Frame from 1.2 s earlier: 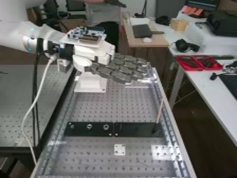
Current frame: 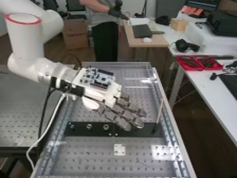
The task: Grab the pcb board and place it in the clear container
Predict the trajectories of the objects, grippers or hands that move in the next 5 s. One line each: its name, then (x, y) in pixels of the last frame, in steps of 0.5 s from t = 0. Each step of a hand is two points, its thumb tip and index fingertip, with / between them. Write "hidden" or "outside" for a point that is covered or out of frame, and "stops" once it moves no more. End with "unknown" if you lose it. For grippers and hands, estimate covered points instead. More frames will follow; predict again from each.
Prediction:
five-fingered robot hand: (129, 98)/(146, 115) (130, 104)/(147, 121) (131, 110)/(148, 127) (133, 115)/(149, 133) (133, 118)/(149, 135) (134, 121)/(149, 135) (135, 124)/(150, 135) (136, 126)/(150, 135) (137, 125)/(150, 134) (138, 99)/(151, 107) (140, 79)/(152, 84)
human hand in black glove on the left: (123, 15)/(129, 19) (124, 18)/(129, 22) (124, 21)/(129, 25) (124, 23)/(130, 28) (125, 24)/(130, 29) (125, 25)/(130, 29) (125, 25)/(130, 30) (125, 26)/(131, 30) (126, 21)/(131, 26) (124, 8)/(130, 12) (125, 6)/(130, 9)

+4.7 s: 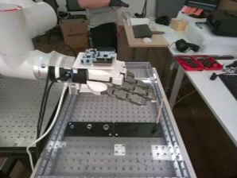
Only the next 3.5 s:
five-fingered robot hand: (138, 83)/(152, 90) (141, 76)/(152, 80) (144, 70)/(152, 70) (145, 70)/(152, 70) (145, 66)/(154, 69) (139, 48)/(154, 54) (130, 35)/(149, 43) (121, 25)/(143, 33)
human hand in black glove on the left: (123, 3)/(129, 6) (126, 8)/(131, 11) (129, 13)/(134, 16) (130, 13)/(135, 16) (128, 5)/(133, 8) outside outside outside
bare human hand on the right: outside outside outside outside (128, 25)/(131, 26) (133, 29)/(138, 30) (134, 30)/(140, 32) (134, 30)/(140, 32)

